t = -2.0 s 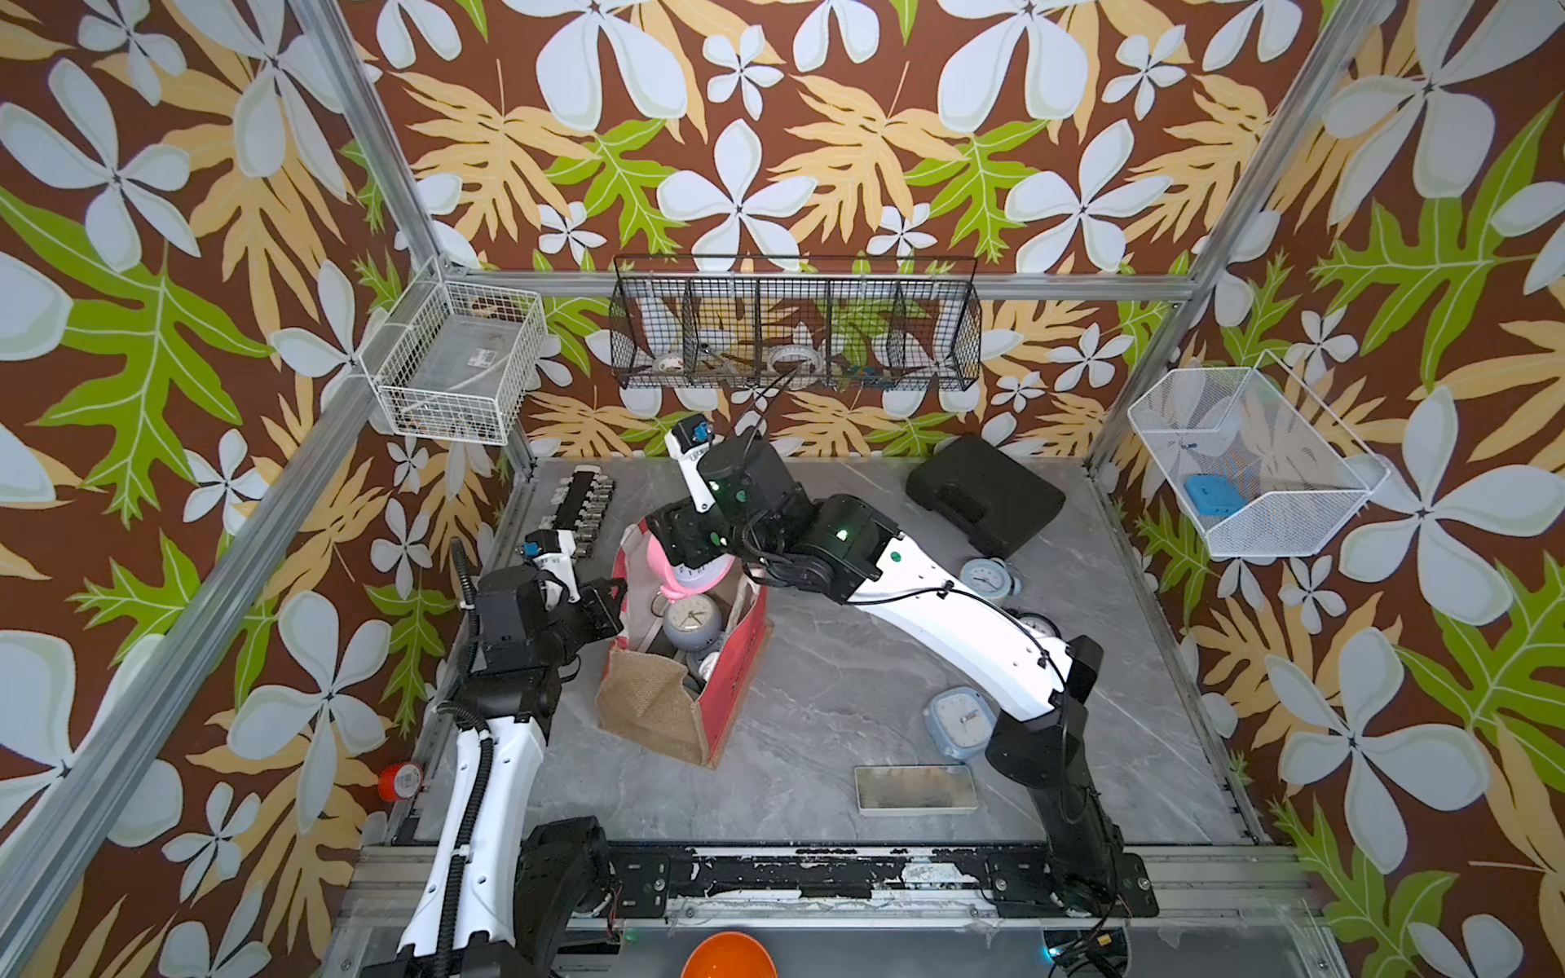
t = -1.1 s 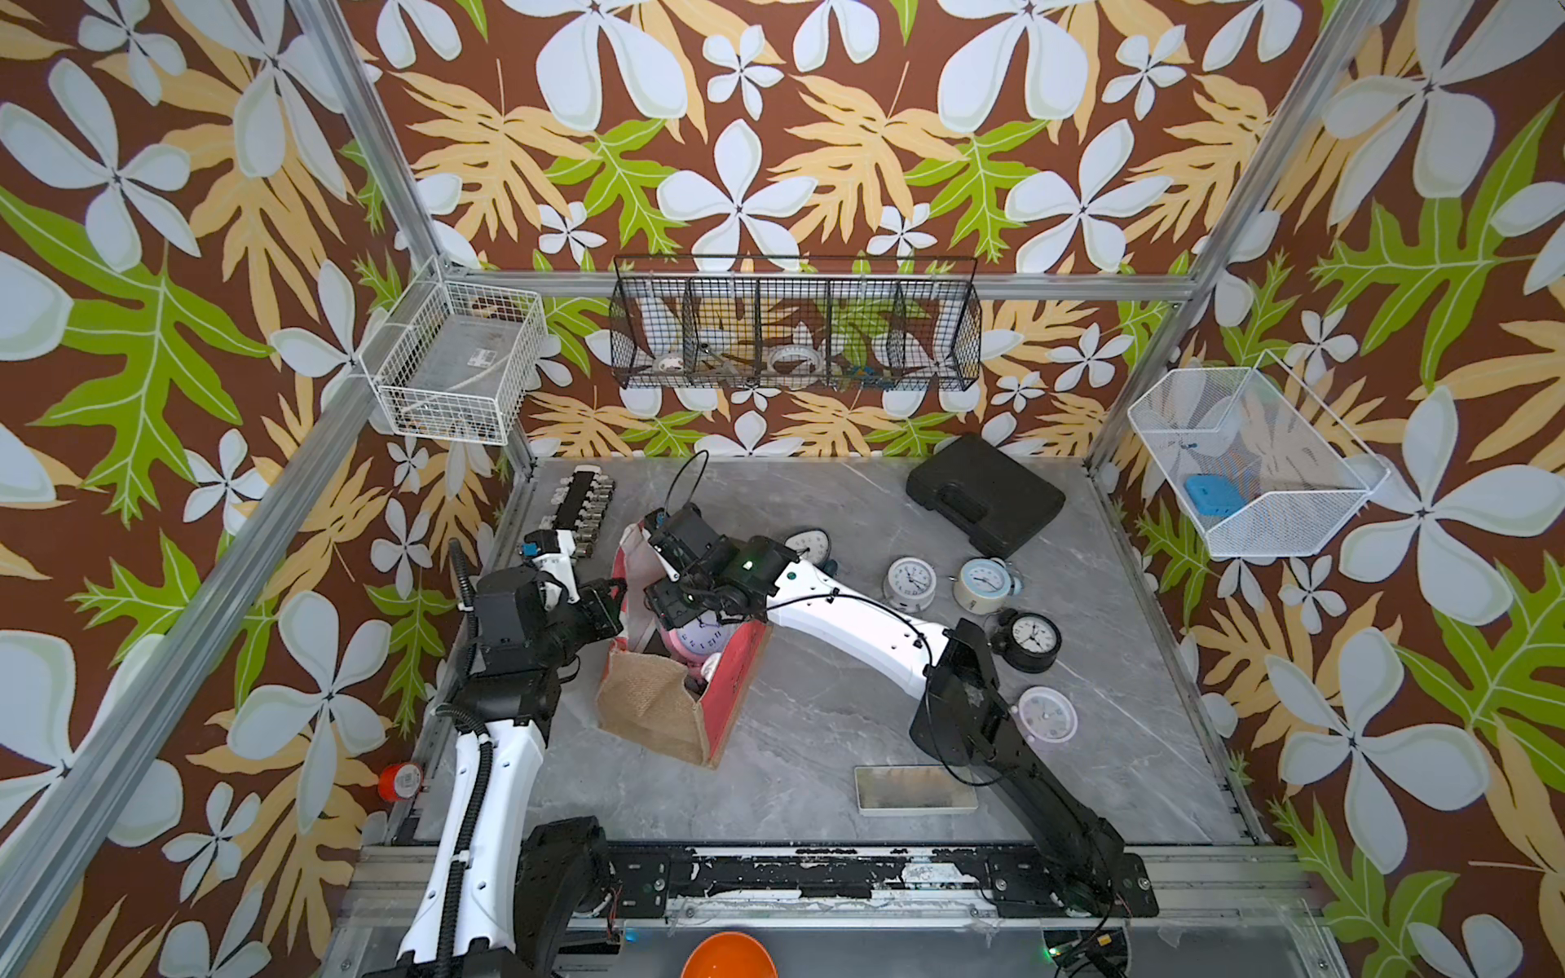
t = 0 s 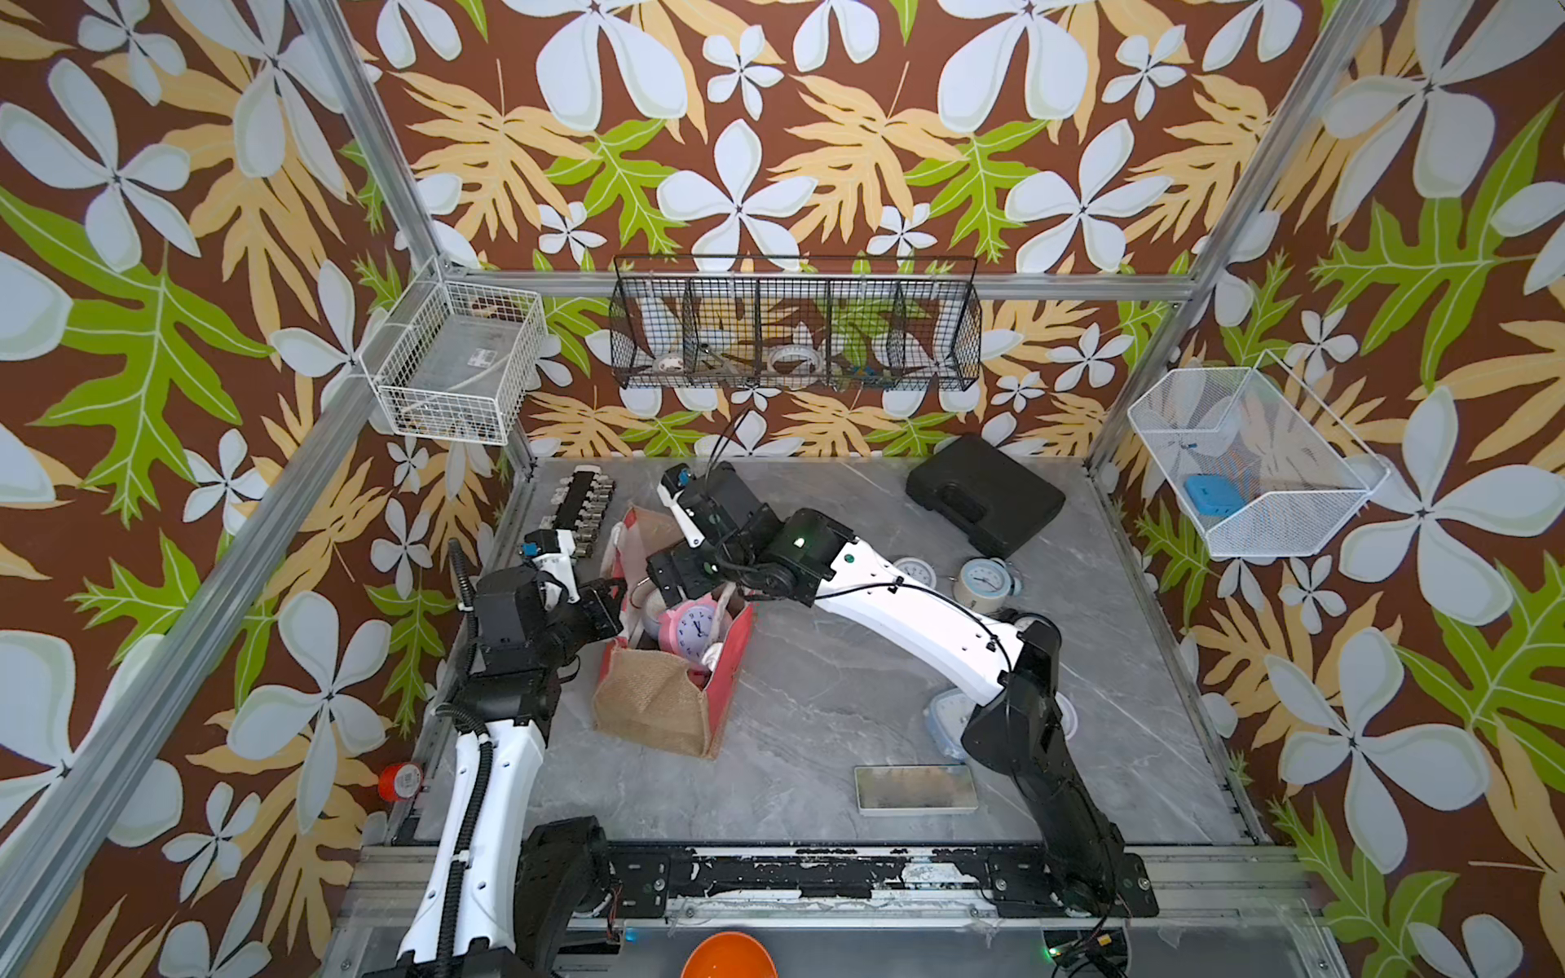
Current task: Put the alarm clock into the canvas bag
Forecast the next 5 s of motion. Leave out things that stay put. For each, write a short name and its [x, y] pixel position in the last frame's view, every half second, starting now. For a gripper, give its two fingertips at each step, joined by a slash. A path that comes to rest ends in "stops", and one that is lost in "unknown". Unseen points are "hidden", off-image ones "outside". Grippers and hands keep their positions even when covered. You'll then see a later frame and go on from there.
teal alarm clock: hidden [809, 555] [809, 555] [809, 555] [809, 555] [809, 553] [807, 545] [803, 513] [768, 481] [687, 539] [656, 579]
robot's right gripper: [651, 572]/[707, 542] [758, 519]/[815, 502] [783, 558]/[836, 543] [784, 573]/[834, 559] [787, 582]/[833, 569] [790, 580]/[828, 570] [794, 573]/[828, 565] [797, 540]/[832, 531] [763, 513]/[803, 497] [670, 570]/[709, 544] [659, 620]/[693, 593]

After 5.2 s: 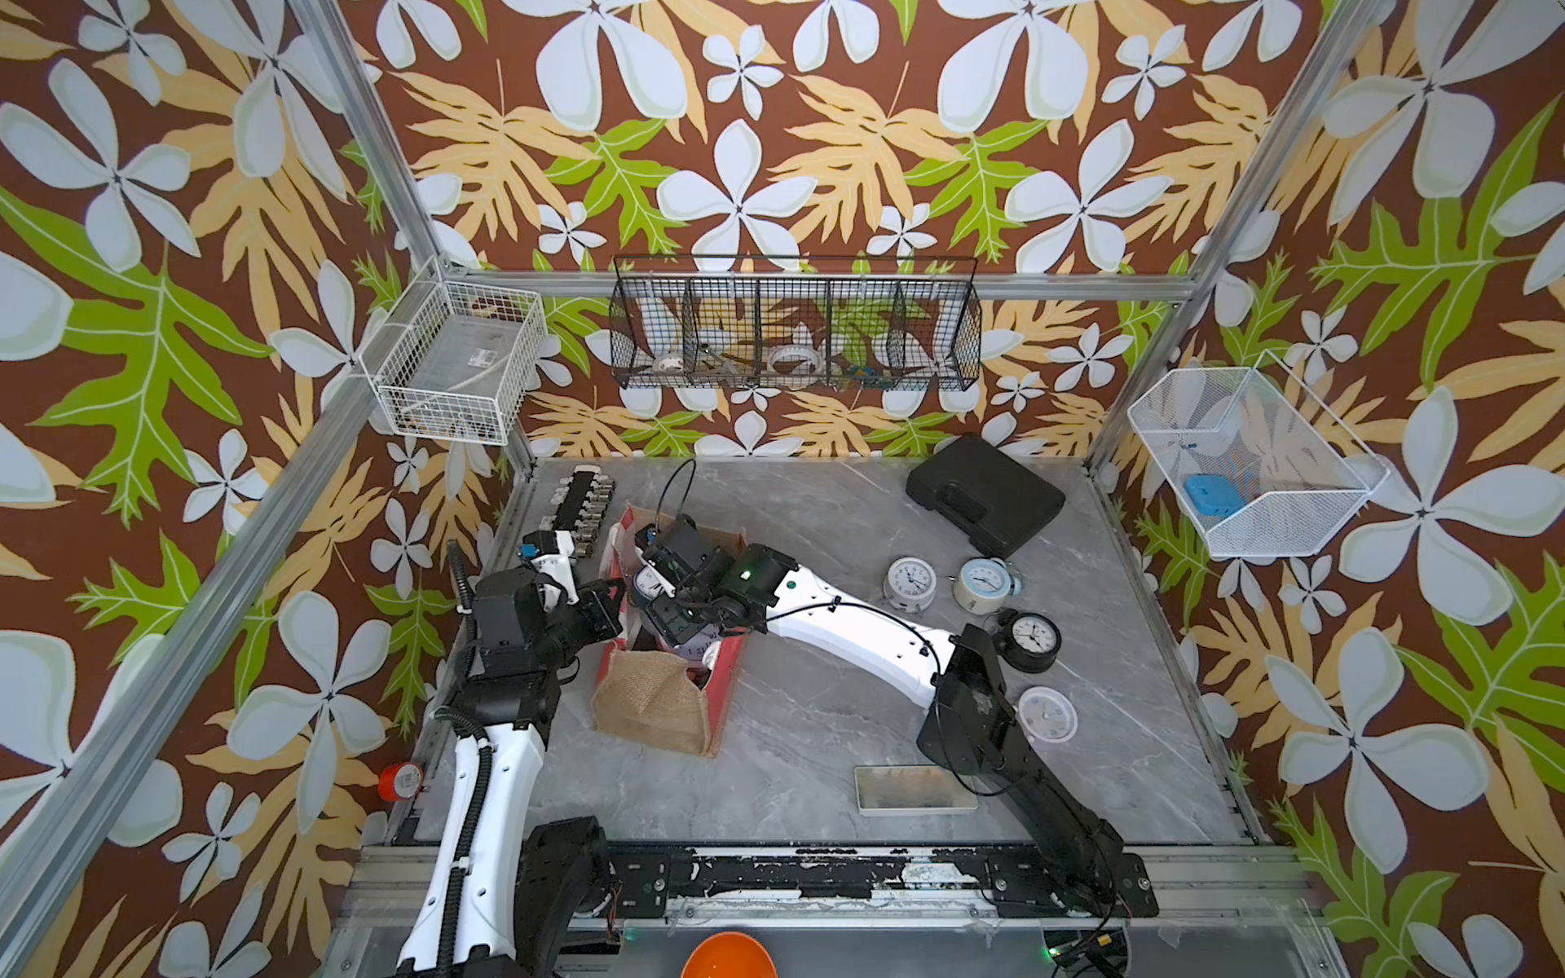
teal alarm clock: [658, 589] [655, 589] [653, 600] [655, 617] [664, 605] [657, 620] [667, 631] hidden hidden hidden hidden
robot's right gripper: [657, 621]/[690, 596] [656, 624]/[689, 599] [661, 643]/[692, 611] [658, 659]/[685, 626] [675, 634]/[699, 600] [671, 656]/[692, 617] [690, 661]/[712, 622] [692, 702]/[708, 661] [687, 724]/[707, 662] [717, 634]/[758, 579] [865, 599]/[923, 578]

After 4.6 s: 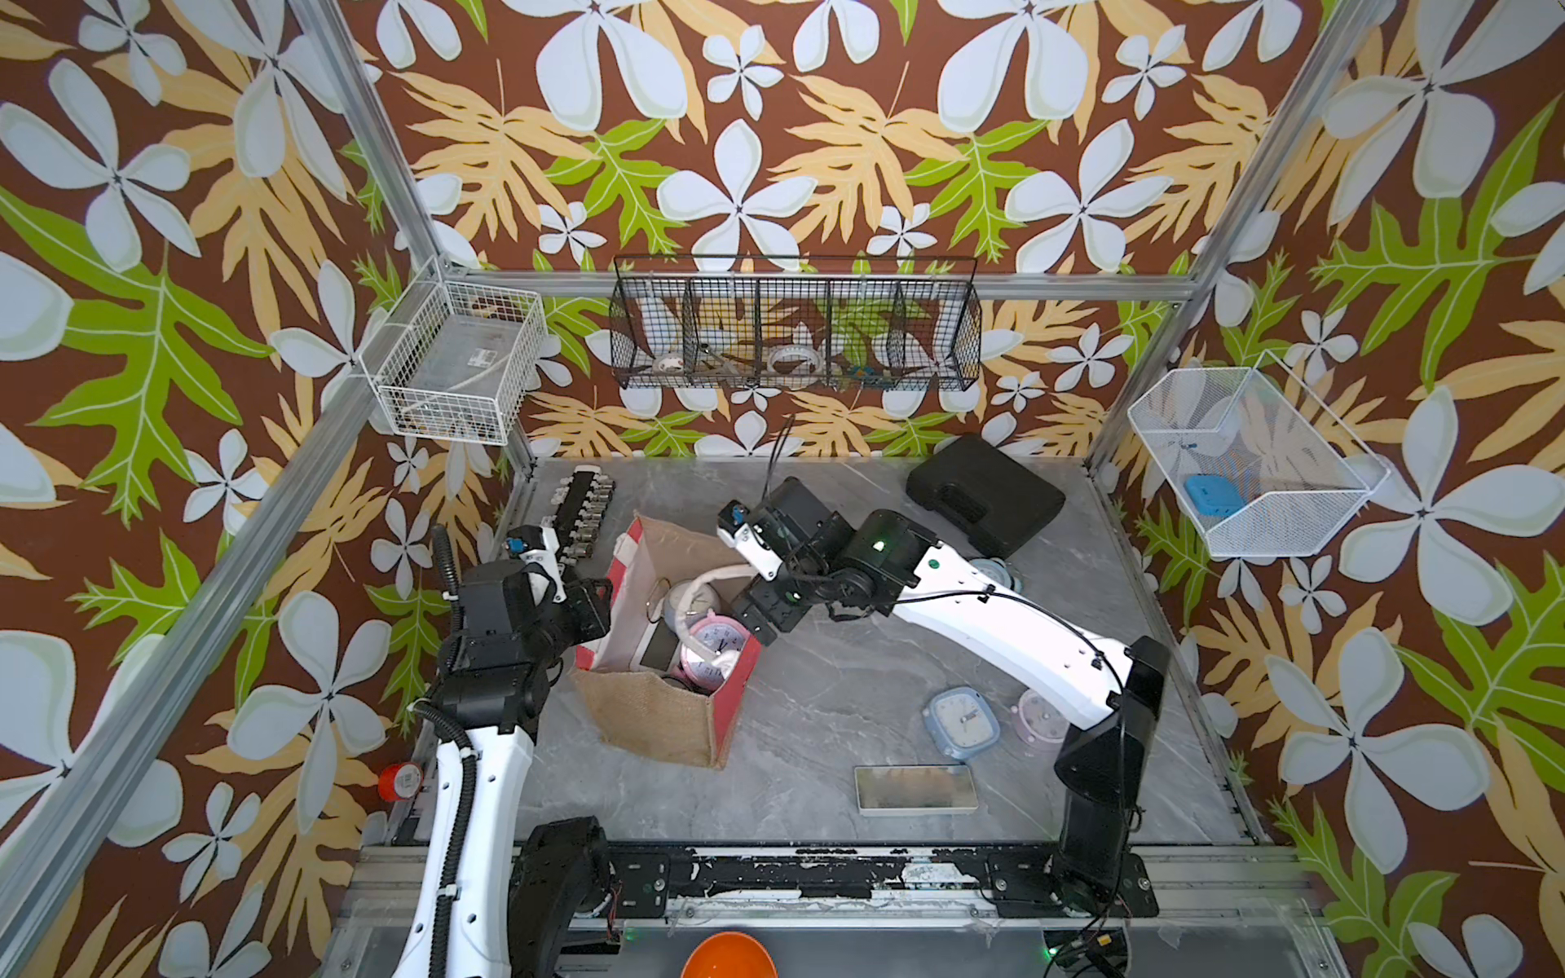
light blue square clock: [961, 721] [961, 721] [961, 721] [961, 721] [961, 721] [961, 721] [959, 719] [959, 719] [962, 714] [962, 660] [880, 573]
robot's right gripper: [740, 616]/[787, 567] [880, 609]/[938, 590] [939, 677]/[1005, 681] [938, 677]/[984, 727] [937, 683]/[983, 735] [942, 696]/[987, 750] [938, 690]/[981, 744] [935, 698]/[981, 748] [937, 696]/[978, 741] [937, 643]/[982, 682] [868, 554]/[921, 559]

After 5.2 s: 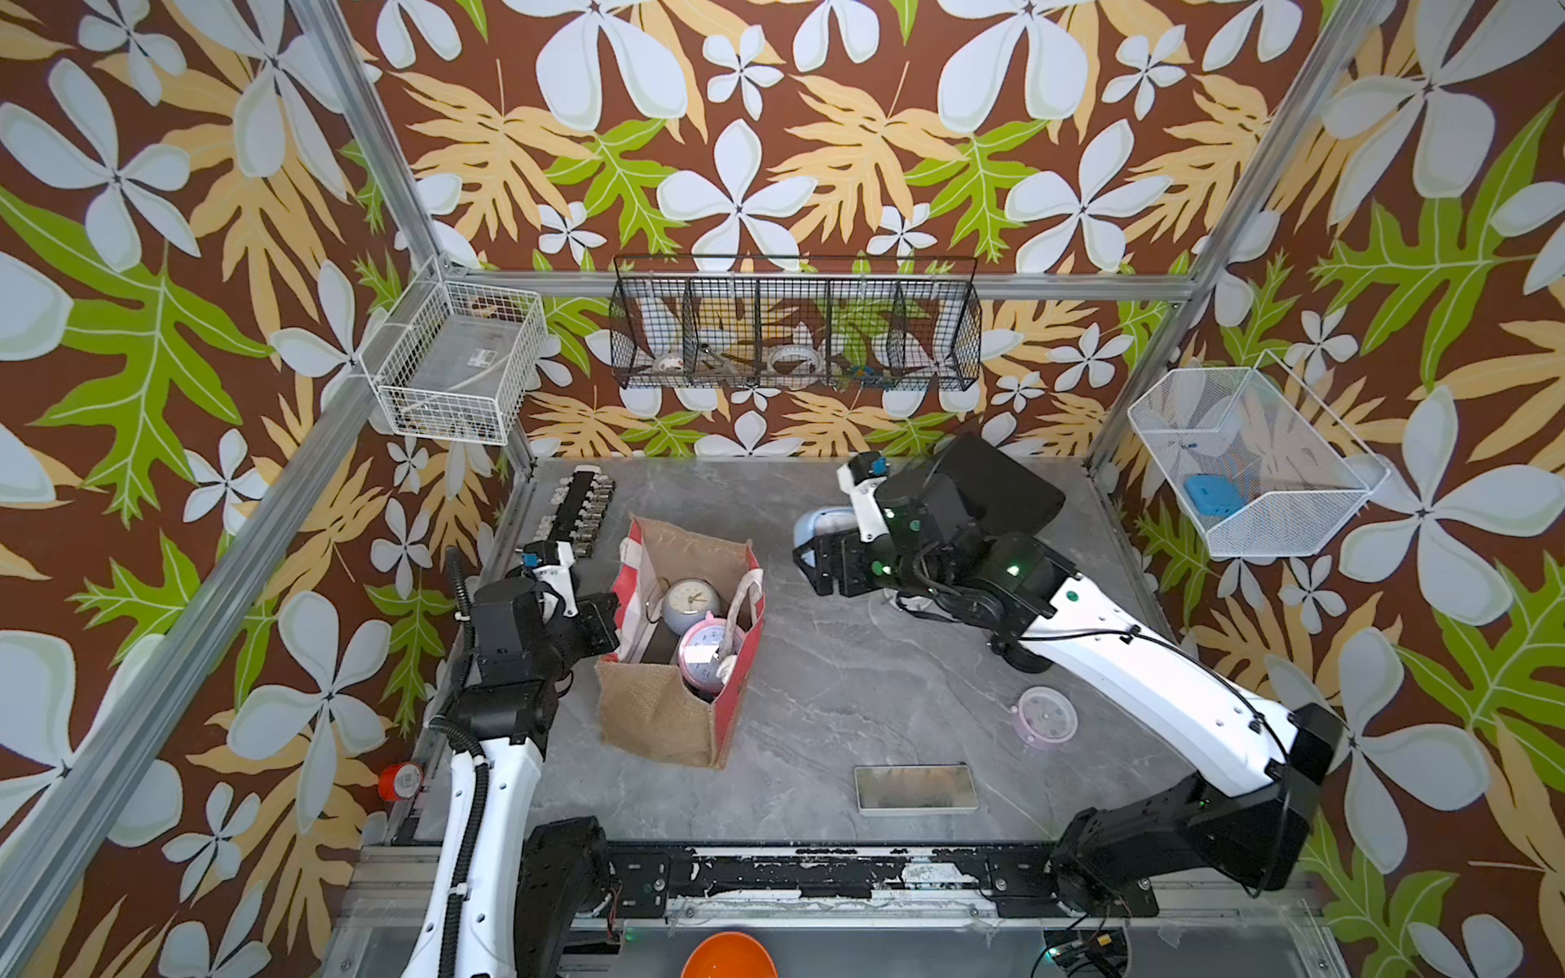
light blue square clock: [826, 538] [684, 591] [650, 627] [648, 647] stops
robot's right gripper: [797, 554]/[850, 543] [649, 620]/[696, 584] [626, 668]/[668, 631] [624, 690]/[669, 648] [628, 682]/[675, 637] [626, 659]/[675, 612] [668, 628]/[699, 601] [785, 638]/[819, 604] [872, 764]/[878, 704] [893, 810]/[889, 748] [897, 831]/[890, 771]

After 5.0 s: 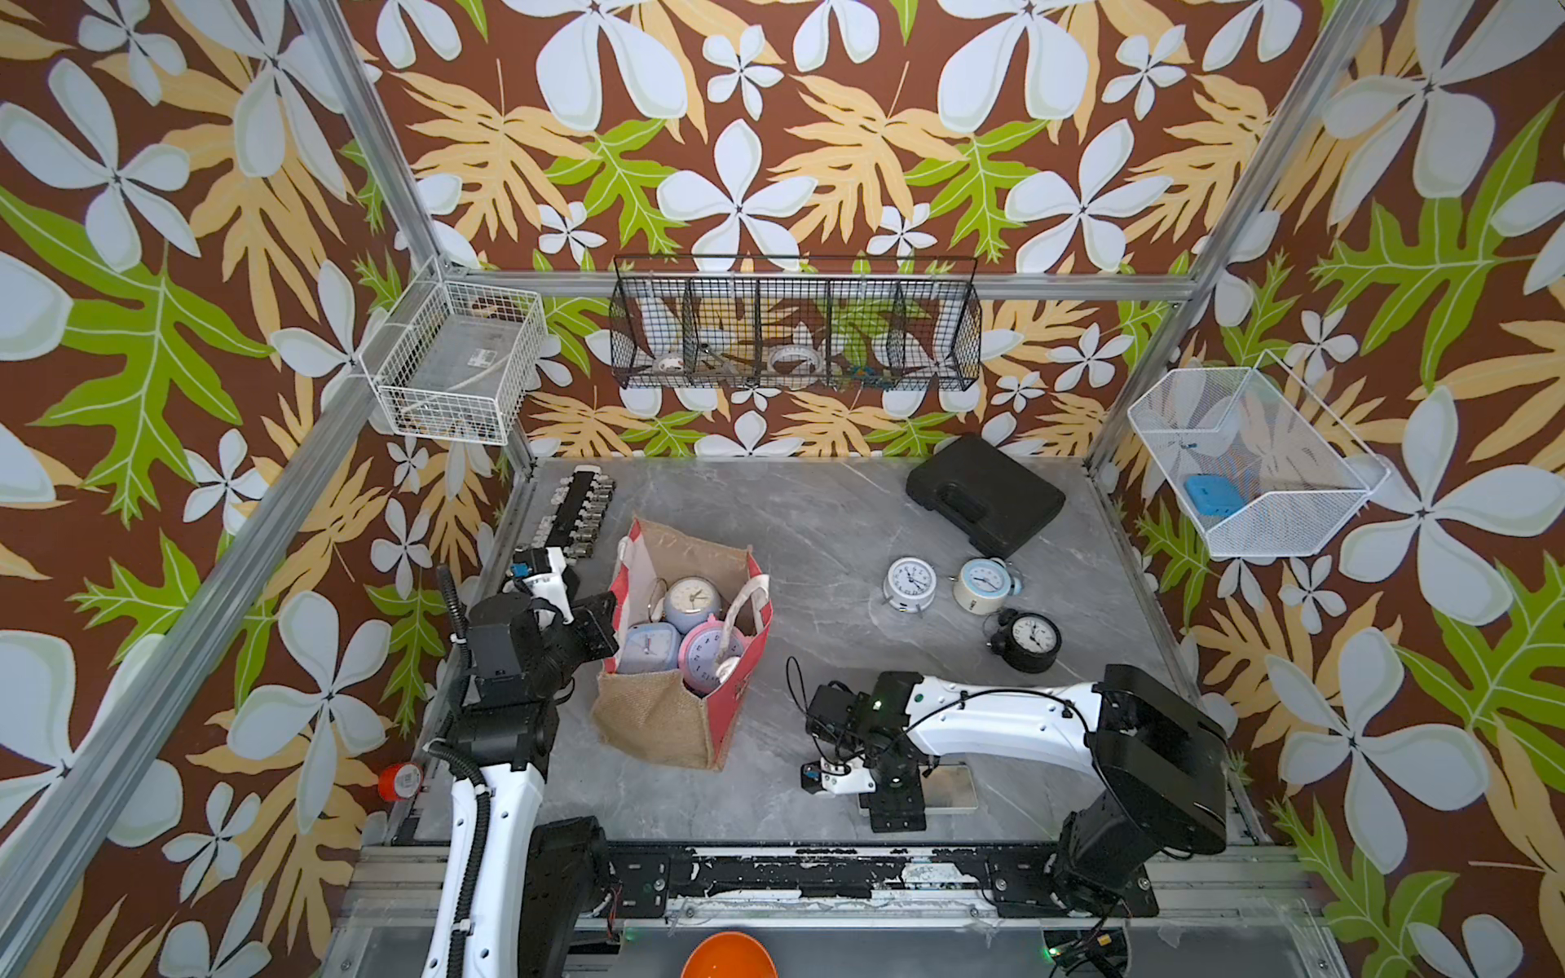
rectangular mirror digital clock: [915, 787] [915, 785] [912, 782] [872, 742] [824, 665] [767, 600] [705, 585] [697, 601] stops
robot's right gripper: [896, 830]/[889, 771] [892, 815]/[887, 776] [889, 811]/[885, 776] [858, 768]/[858, 733] [784, 675]/[794, 638] [722, 579]/[741, 542] [655, 573]/[670, 537] [664, 603]/[674, 570] [681, 616]/[687, 586] [675, 629]/[688, 578] [662, 600]/[682, 545]

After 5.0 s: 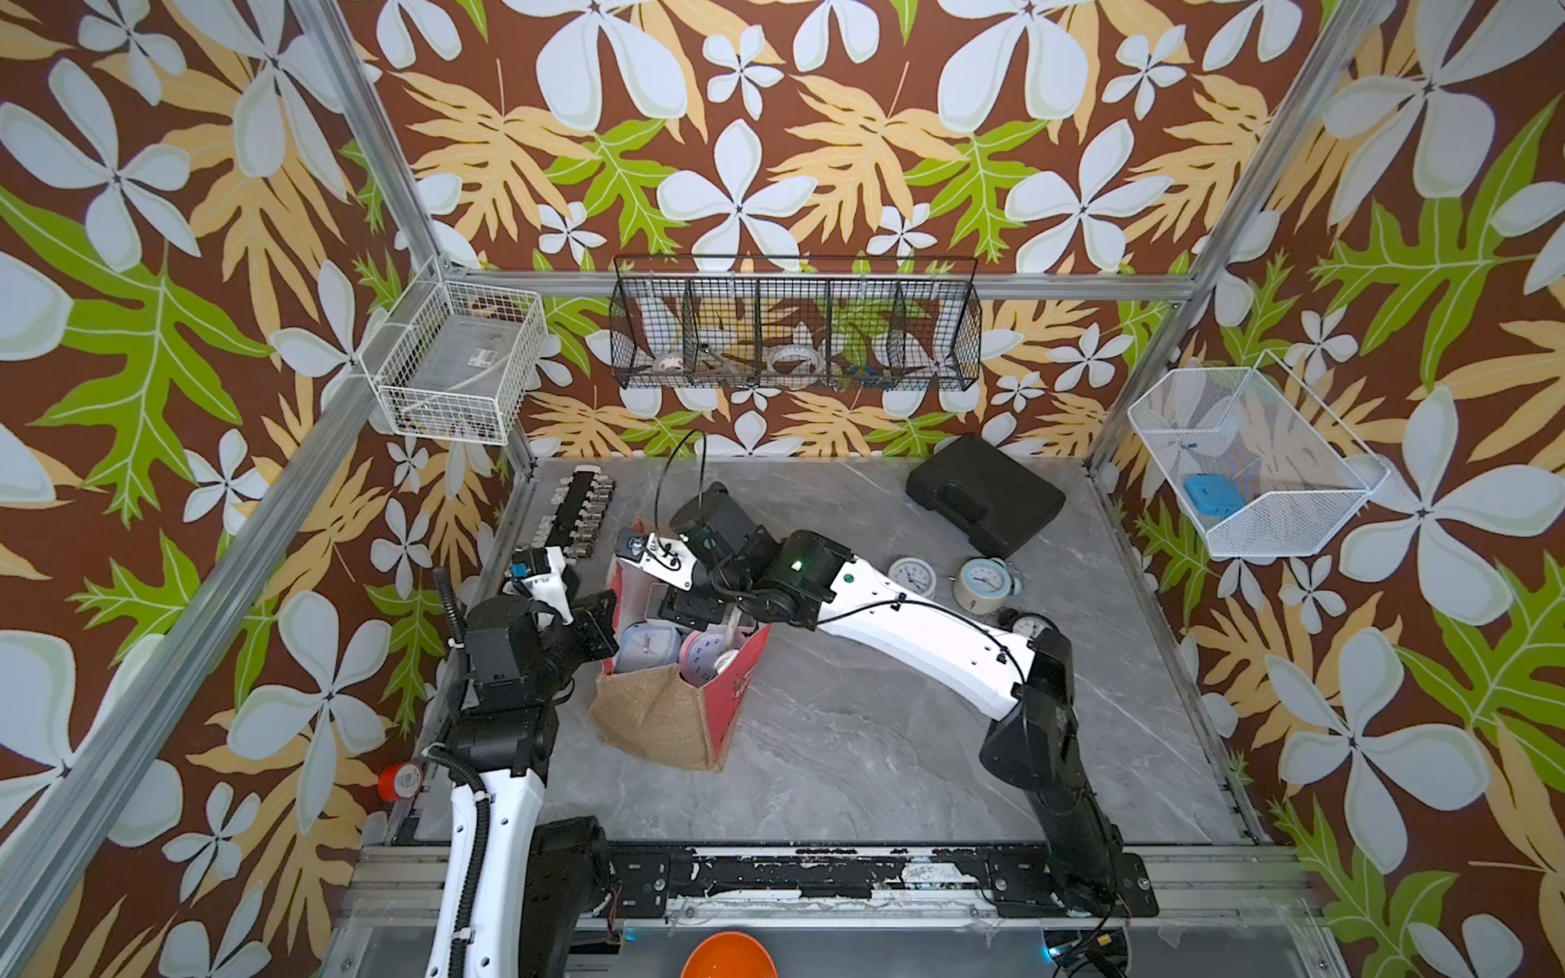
white round alarm clock: [910, 584] [910, 584] [910, 584] [910, 584] [910, 584] [910, 582] [892, 535] [844, 484] [788, 507] [729, 559] [670, 612]
robot's right gripper: [662, 600]/[682, 545] [735, 507]/[776, 466] [871, 502]/[920, 495] [884, 552]/[940, 553] [883, 576]/[934, 579] [887, 577]/[927, 580] [874, 527]/[915, 530] [826, 477]/[871, 473] [750, 493]/[797, 477] [654, 567]/[698, 540] [646, 630]/[684, 602]

